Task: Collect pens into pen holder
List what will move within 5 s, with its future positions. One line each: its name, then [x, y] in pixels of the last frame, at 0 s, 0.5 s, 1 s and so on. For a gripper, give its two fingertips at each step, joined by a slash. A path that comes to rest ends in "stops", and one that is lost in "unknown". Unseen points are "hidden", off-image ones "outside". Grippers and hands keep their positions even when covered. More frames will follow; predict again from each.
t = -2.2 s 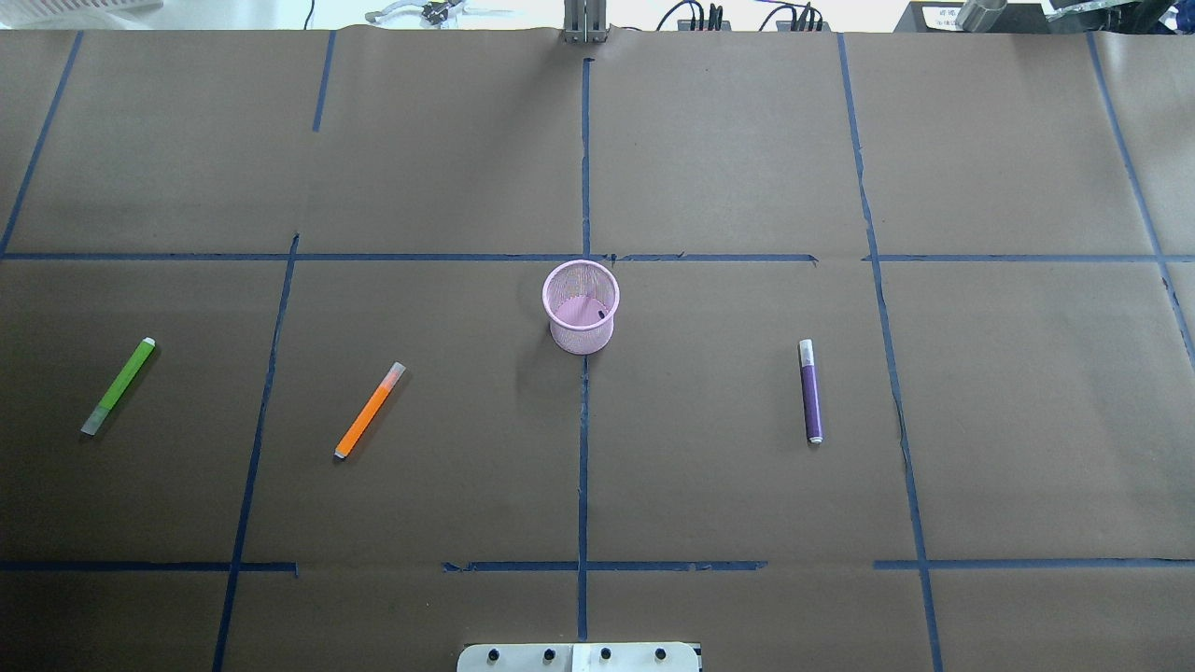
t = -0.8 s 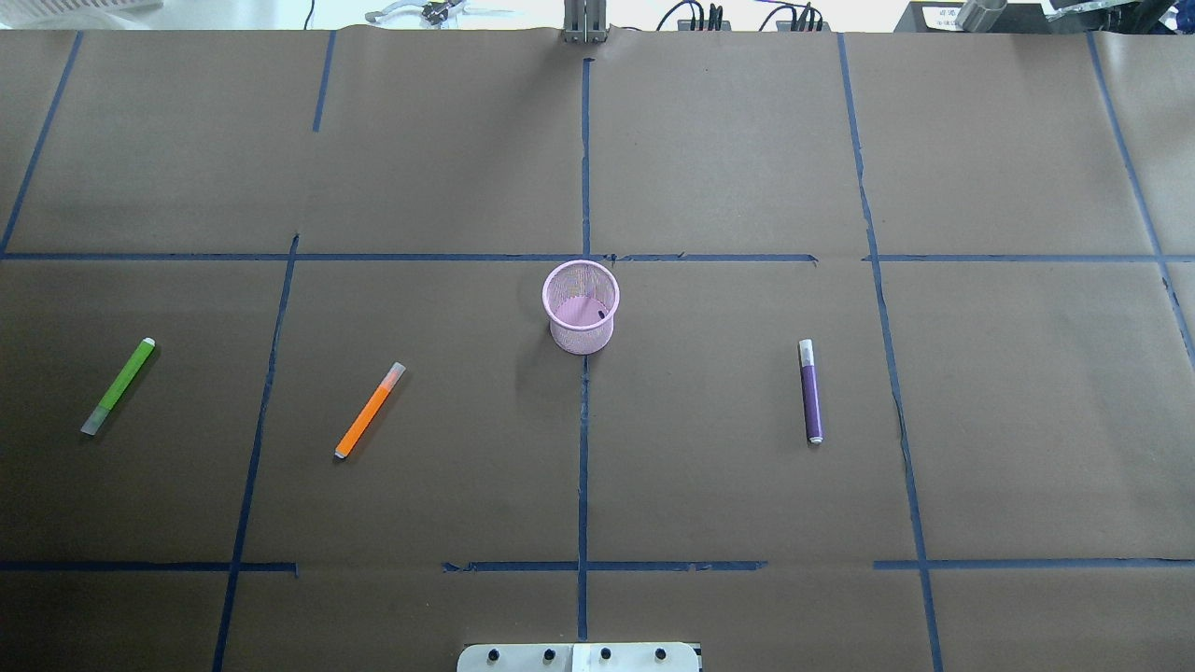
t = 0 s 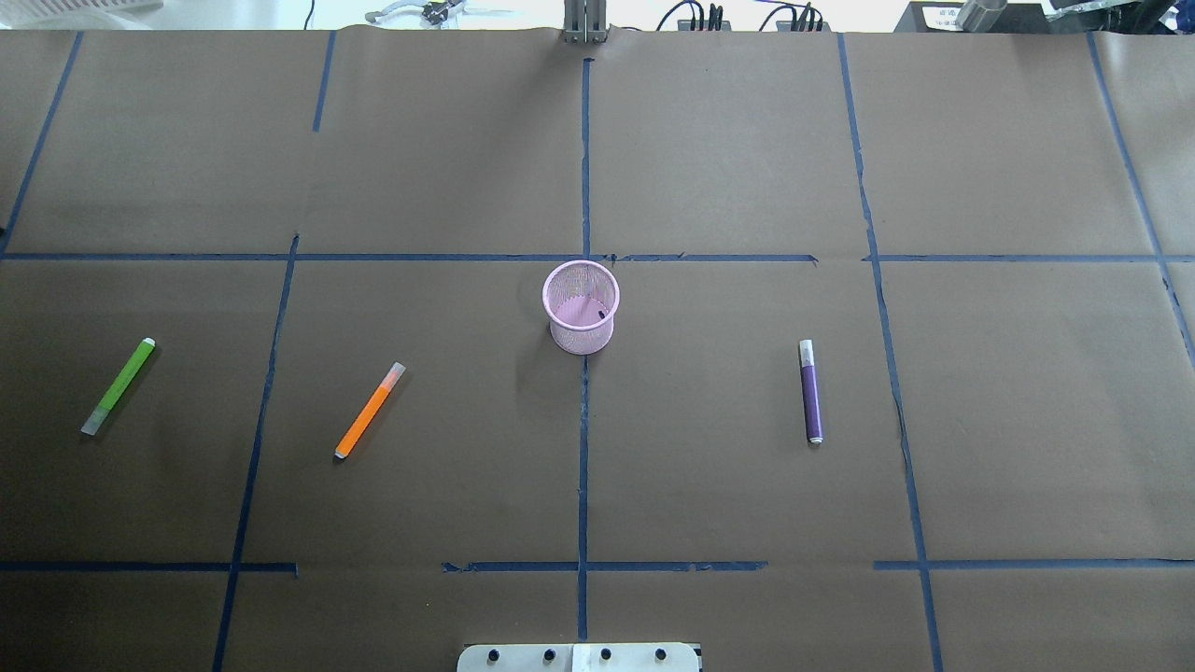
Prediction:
robot's left gripper: outside [34, 241]/[97, 262] [75, 272]/[135, 296] [89, 292]/[143, 319] [93, 315]/[143, 344] [102, 325]/[151, 357] [99, 330]/[148, 363] stops

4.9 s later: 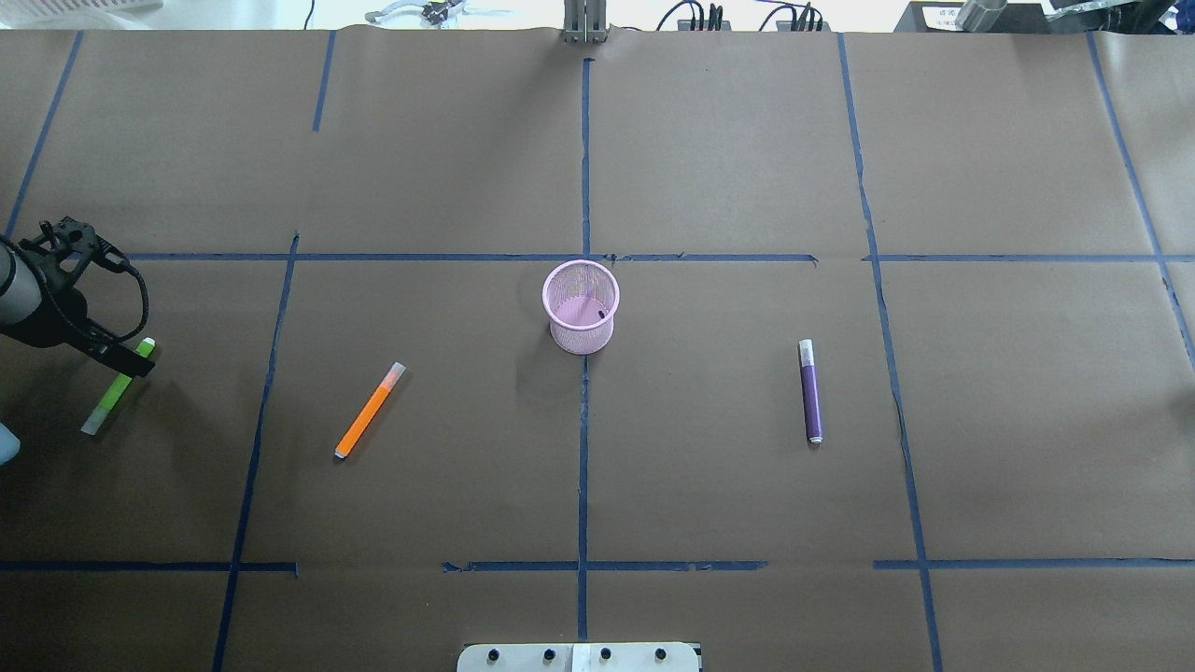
green pen: [118, 386] [116, 385] [113, 383] [112, 379] [119, 358] [229, 282] [352, 221] [487, 210] [576, 189] [596, 217] [596, 252]
robot's left gripper: [97, 335]/[145, 368] [107, 341]/[143, 366] [121, 351]/[135, 360] [128, 352]/[136, 357] [136, 334]/[144, 339] [219, 240]/[228, 246] [376, 184]/[386, 189] [503, 179]/[515, 183] [579, 153]/[590, 156] [598, 176]/[609, 180] [592, 232]/[602, 235]

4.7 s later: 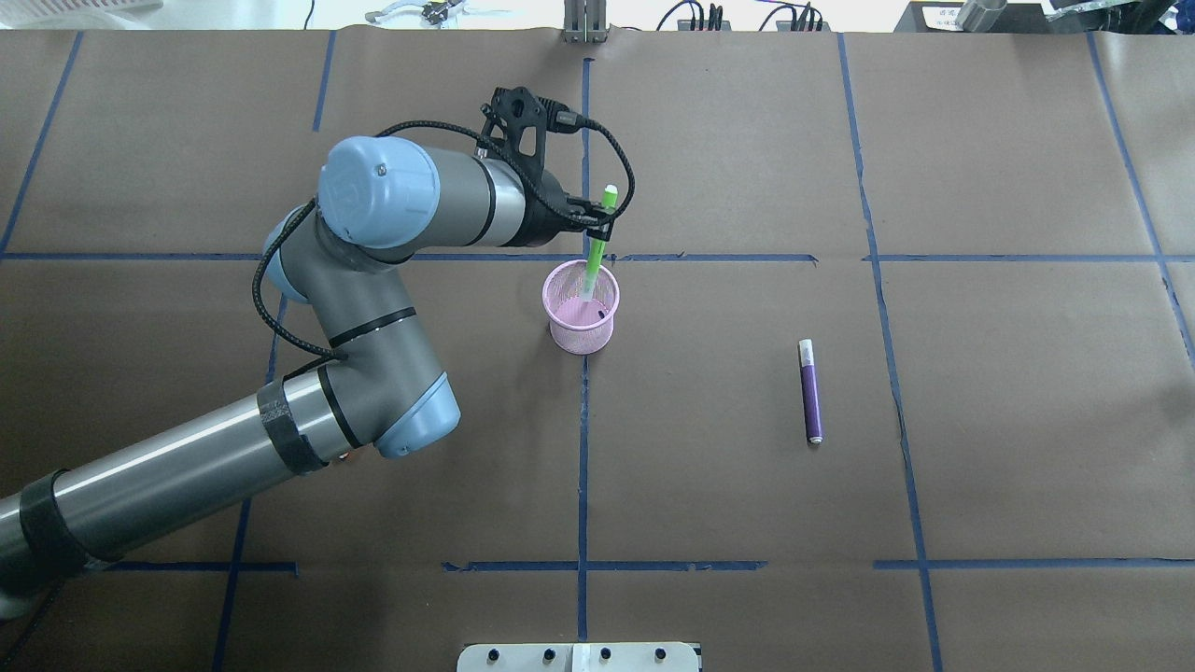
green pen: [599, 243] [593, 261] [587, 278] [584, 291] stops
yellow pen: hidden hidden hidden hidden hidden hidden hidden hidden hidden [1165, 209] [1060, 176]
robot's left gripper: [599, 208]/[610, 212] [589, 238]/[600, 242] [587, 239]/[603, 246] [563, 231]/[619, 251] [527, 212]/[590, 227] [465, 196]/[530, 202] [416, 197]/[480, 196] [386, 209]/[449, 206] [362, 229]/[426, 235] [351, 283]/[411, 311] [339, 295]/[392, 336]
robot's right gripper: outside outside outside outside outside outside outside outside outside [1164, 206]/[1176, 202] [1044, 163]/[1056, 159]

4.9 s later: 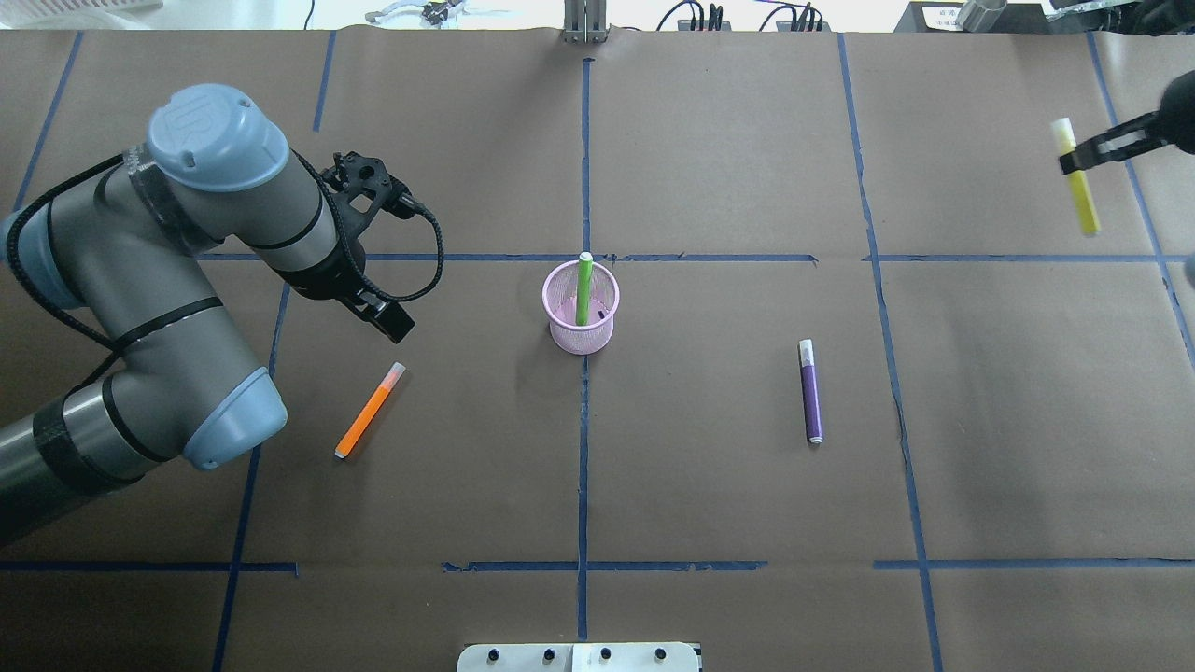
yellow pen: [1075, 177] [989, 170] [915, 148] [835, 165] [736, 209] [648, 246] [602, 254] [573, 245] [572, 255] [572, 266] [574, 281]
robot's left gripper: [345, 293]/[399, 332] [327, 314]/[379, 360] [345, 338]/[392, 382] [346, 343]/[391, 386] [350, 355]/[395, 397] [353, 361]/[399, 403] stops
robot's right gripper: [1066, 166]/[1077, 162] [975, 158]/[987, 155] [901, 137]/[913, 134] [823, 152]/[835, 149] [719, 190]/[732, 187] [637, 238]/[651, 234] [584, 240]/[598, 236] [561, 229]/[574, 226] [562, 237]/[575, 234] [561, 248]/[576, 244] [532, 245]/[585, 235]

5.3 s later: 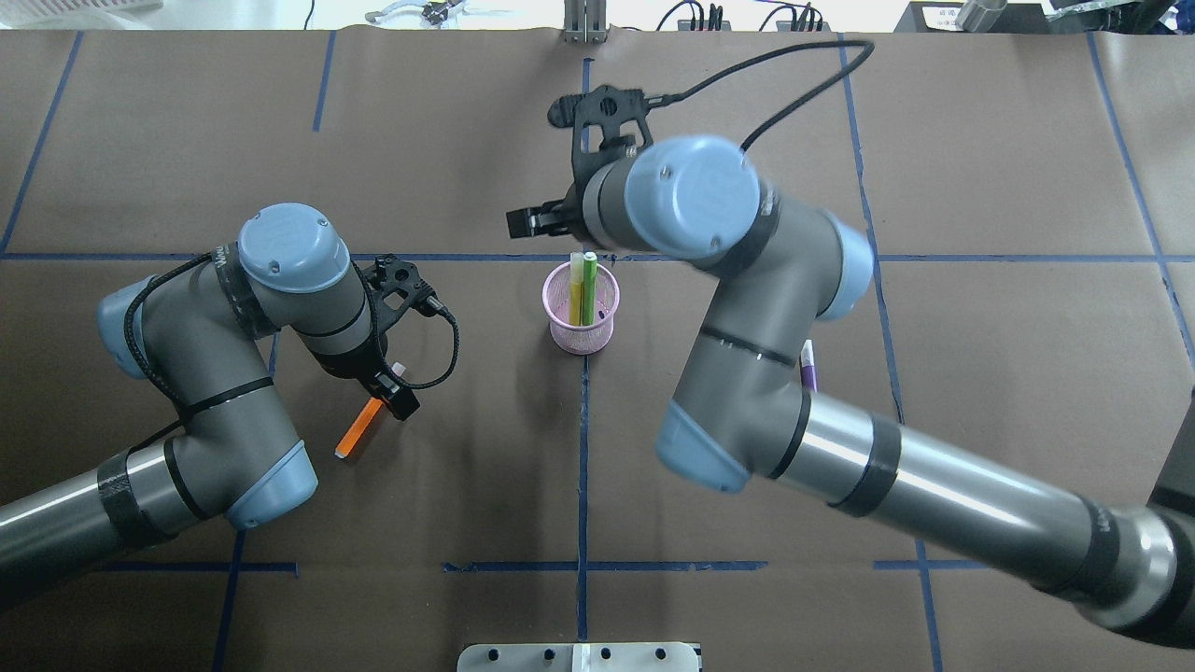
orange pen: [370, 411] [370, 411] [370, 411] [366, 407] [354, 360] [369, 302] [402, 239] [435, 175] [454, 163] [503, 160] [556, 180]
robot's left gripper: [356, 367]/[401, 409] [357, 368]/[400, 409] [368, 377]/[395, 403] [377, 386]/[385, 393] [363, 328]/[372, 335] [370, 230]/[381, 236] [404, 173]/[417, 178] [438, 134]/[451, 139] [456, 118]/[470, 122] [501, 135]/[515, 139] [554, 153]/[567, 156]
robot's right gripper: [533, 223]/[602, 212] [619, 193]/[694, 183] [720, 219]/[790, 208] [756, 237]/[825, 226] [762, 267]/[830, 254] [777, 300]/[847, 291] [800, 316]/[871, 309] [793, 351]/[863, 344] [773, 366]/[839, 361] stops

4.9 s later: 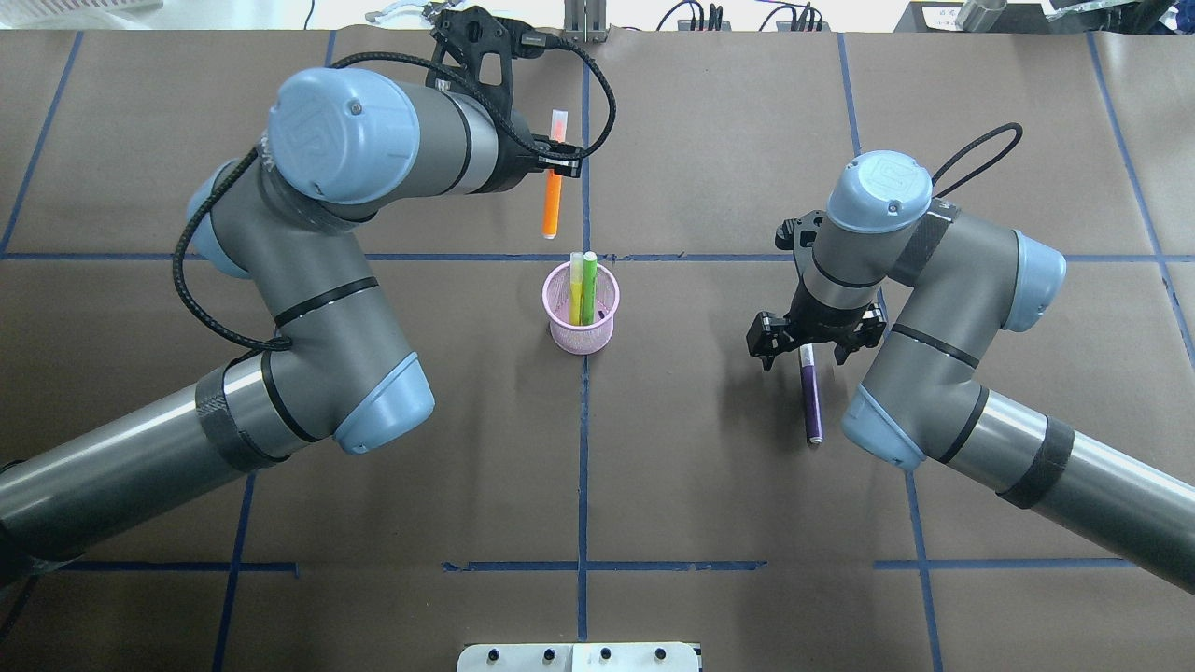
orange pen: [555, 175] [563, 199] [570, 240] [575, 279] [579, 282] [589, 288] stops
purple pen: [810, 392] [810, 392] [810, 392] [810, 392] [810, 392] [810, 392] [810, 392] [810, 392] [808, 392] [805, 380] [801, 357]
robot's left gripper: [549, 151]/[562, 154] [560, 188]/[572, 190] [564, 235]/[575, 238] [572, 258]/[584, 261] [571, 262]/[587, 266] [552, 253]/[609, 269] [537, 245]/[603, 261] [502, 226]/[572, 241] [424, 178]/[496, 185] [301, 99]/[375, 105] [141, 64]/[213, 78]
robot's right gripper: [767, 364]/[834, 359] [768, 365]/[834, 359] [768, 363]/[834, 358] [767, 363]/[833, 358] [766, 362]/[832, 357] [766, 362]/[832, 357] [766, 362]/[833, 358] [768, 362]/[830, 359] [786, 366]/[814, 365] [795, 366]/[808, 366] [790, 331]/[803, 330]

